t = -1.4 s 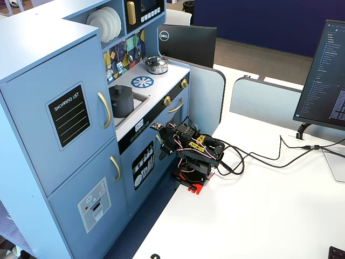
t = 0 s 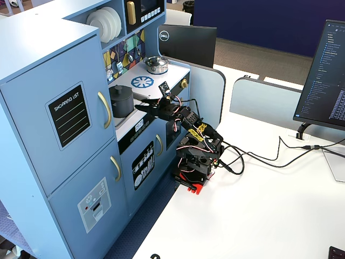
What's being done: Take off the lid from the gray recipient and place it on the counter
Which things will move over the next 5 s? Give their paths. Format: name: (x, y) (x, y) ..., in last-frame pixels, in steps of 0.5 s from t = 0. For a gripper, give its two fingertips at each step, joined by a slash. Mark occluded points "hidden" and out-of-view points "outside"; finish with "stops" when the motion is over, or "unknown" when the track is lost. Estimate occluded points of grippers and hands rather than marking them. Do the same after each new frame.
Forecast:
gray lid: (120, 92) (120, 92) (120, 92) (120, 92) (120, 92) (126, 78) (140, 81) (149, 84) (150, 89) stops
gripper: (135, 106)/(141, 100) (126, 102)/(132, 96) (118, 98)/(123, 91) (113, 94)/(117, 89) (115, 92)/(117, 90) (122, 76)/(125, 74) (138, 78)/(140, 77) (147, 82)/(150, 80) (146, 86)/(151, 84) (145, 90)/(153, 87) (149, 114)/(155, 111)

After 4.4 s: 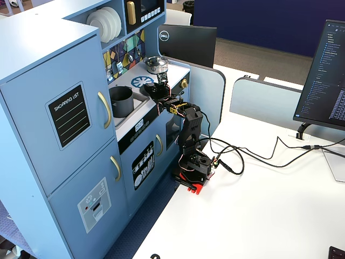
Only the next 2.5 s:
gripper: (144, 86)/(153, 83) (148, 109)/(155, 106) (152, 132)/(157, 130) (157, 153)/(159, 151) (160, 160)/(162, 159) (160, 161)/(162, 159)

